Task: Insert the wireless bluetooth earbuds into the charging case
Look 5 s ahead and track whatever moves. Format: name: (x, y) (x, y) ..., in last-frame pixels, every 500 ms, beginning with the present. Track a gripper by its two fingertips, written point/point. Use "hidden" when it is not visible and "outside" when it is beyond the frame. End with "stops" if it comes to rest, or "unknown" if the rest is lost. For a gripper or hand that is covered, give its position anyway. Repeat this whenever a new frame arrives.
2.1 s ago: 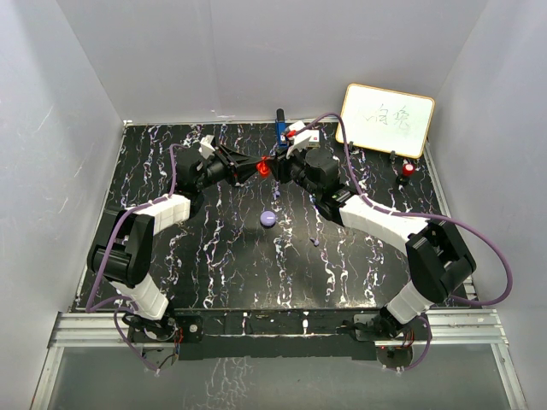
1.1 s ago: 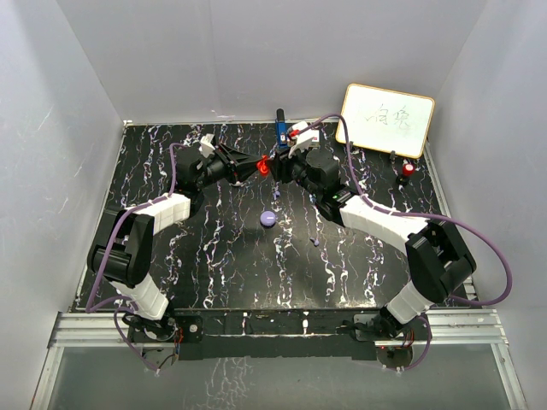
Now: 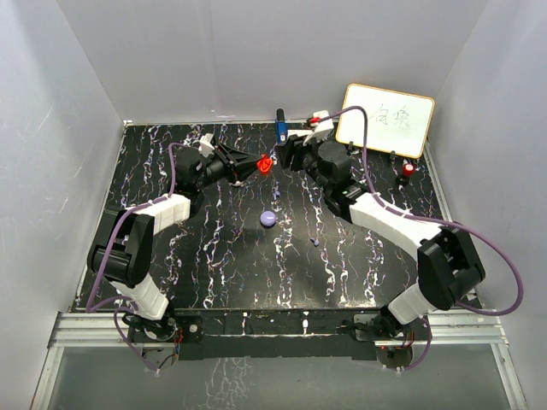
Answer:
red charging case: (264, 164) (259, 164) (253, 165) (255, 164) (256, 162) (256, 163) (240, 173) (225, 188) (231, 198) (232, 203) (231, 206)
robot's left gripper: (263, 162)/(262, 158) (258, 162)/(257, 158) (247, 161)/(247, 157) (251, 161)/(250, 157) (253, 161)/(252, 157) (252, 166)/(252, 161) (239, 175)/(239, 171) (223, 193)/(224, 189) (226, 198)/(228, 195) (226, 202)/(228, 198) (217, 208)/(224, 195)
robot's right gripper: (276, 146)/(290, 142) (281, 170)/(302, 167) (271, 182)/(295, 172) (258, 179)/(281, 167) (254, 175)/(277, 164) (256, 171)/(280, 161) (281, 164)/(308, 157) (286, 182)/(313, 176) (281, 199)/(305, 192) (266, 215)/(289, 208) (259, 222)/(282, 215)

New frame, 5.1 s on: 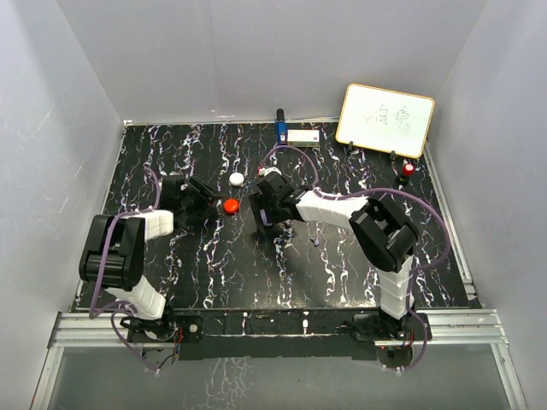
purple charging case: (268, 219) (268, 219) (273, 218) (275, 217) hidden hidden (281, 191) (271, 195) (269, 196) stops
robot's left gripper: (215, 208)/(222, 195) (207, 200)/(215, 187) (207, 202)/(215, 189) (208, 202)/(216, 189) (209, 202)/(216, 189) (212, 201)/(219, 189) (233, 194)/(239, 185) (256, 199)/(261, 193) (261, 199)/(266, 193) (265, 198)/(269, 194) (269, 196)/(270, 195)
robot's right gripper: (259, 223)/(282, 215) (260, 221)/(284, 213) (273, 219)/(296, 212) (274, 223)/(297, 217) (272, 219)/(292, 216) (276, 218)/(290, 215) (280, 195)/(290, 186) (269, 202)/(275, 190) stops

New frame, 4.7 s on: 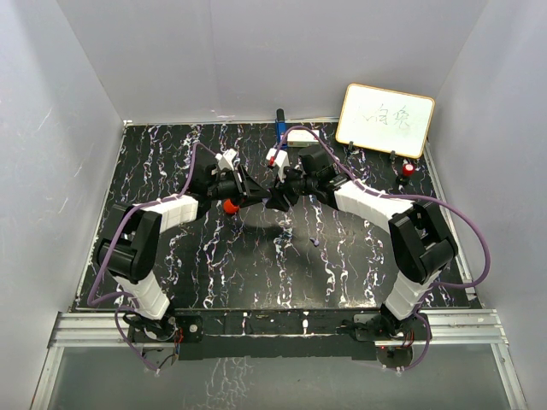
purple charging case: (268, 198) (268, 198) (269, 196) (271, 191) (270, 187) (271, 187) (271, 186) (271, 183) (271, 180) (270, 178) (265, 178)
robot's left gripper: (267, 199)/(271, 195) (269, 196)/(271, 194) (267, 195)/(269, 193) (267, 190)/(269, 188) (268, 186)/(270, 184) (268, 184)/(270, 182) (269, 185)/(271, 183) (270, 180)/(272, 178) (270, 179)/(271, 177) (269, 176)/(269, 173) (260, 173)/(261, 170)
robot's right gripper: (266, 204)/(271, 192) (267, 204)/(272, 192) (271, 196)/(288, 176) (274, 185)/(298, 174) (276, 187)/(302, 180) (276, 191)/(302, 184) (275, 189)/(301, 182) (274, 187)/(300, 182) (271, 181)/(297, 176) (275, 176)/(301, 175) (285, 178)/(310, 177)

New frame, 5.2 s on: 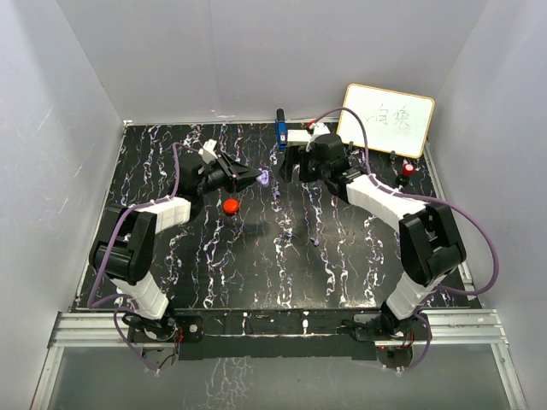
purple charging case: (262, 178) (262, 178) (264, 177) (265, 177) (267, 178) (258, 177) (252, 182) stops
robot's left gripper: (260, 175)/(261, 172) (261, 176)/(262, 173) (263, 175)/(264, 172) (263, 175)/(264, 172) (265, 177)/(266, 175) (256, 175)/(257, 172) (249, 181)/(250, 178) stops
robot's right gripper: (278, 172)/(303, 170) (268, 184)/(293, 180) (267, 182)/(293, 178) (268, 182)/(293, 180) (278, 185)/(305, 183) (279, 189)/(301, 185) (269, 192)/(290, 189) (269, 194)/(287, 191) (269, 195)/(284, 193) (268, 193)/(280, 192) (270, 194)/(279, 193)

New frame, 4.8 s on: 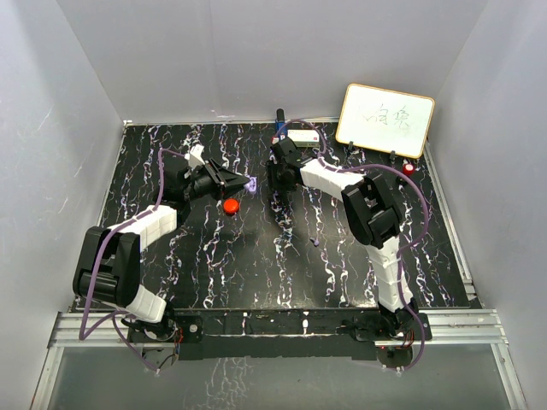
purple earbud: (277, 194) (277, 194) hidden hidden hidden hidden hidden hidden (294, 213) stops
robot's right gripper: (269, 193)/(279, 192) (272, 194)/(279, 193) (274, 194)/(278, 193) (280, 194)/(284, 194) (281, 184)/(285, 183) (282, 193)/(286, 192) (292, 206)/(296, 205) (293, 209)/(300, 208) stops

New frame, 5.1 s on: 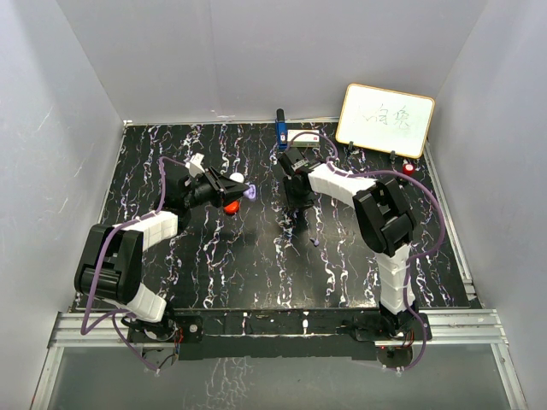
purple charging case: (250, 192) (250, 192) (249, 192) (249, 192) (249, 191) (250, 187) (253, 186) (256, 185) (259, 184) stops
purple earbud: (295, 211) hidden hidden hidden hidden hidden hidden hidden (267, 166) (268, 168) (268, 171)
robot's left gripper: (247, 190)/(248, 187) (247, 189)/(248, 187) (246, 189)/(247, 186) (246, 189)/(247, 187) (246, 190)/(247, 187) (248, 186)/(249, 183) (249, 182)/(249, 179) (251, 180)/(251, 176) (257, 182)/(258, 179) (258, 178)/(259, 174) (261, 180)/(262, 177)
robot's right gripper: (293, 211)/(300, 210) (294, 211)/(299, 210) (291, 209)/(295, 208) (286, 194)/(291, 193) (286, 194)/(291, 194) (278, 176)/(282, 175) (271, 171)/(275, 169) (266, 167)/(270, 164) (266, 166)/(269, 164) (267, 169)/(270, 166) (267, 171)/(270, 168)

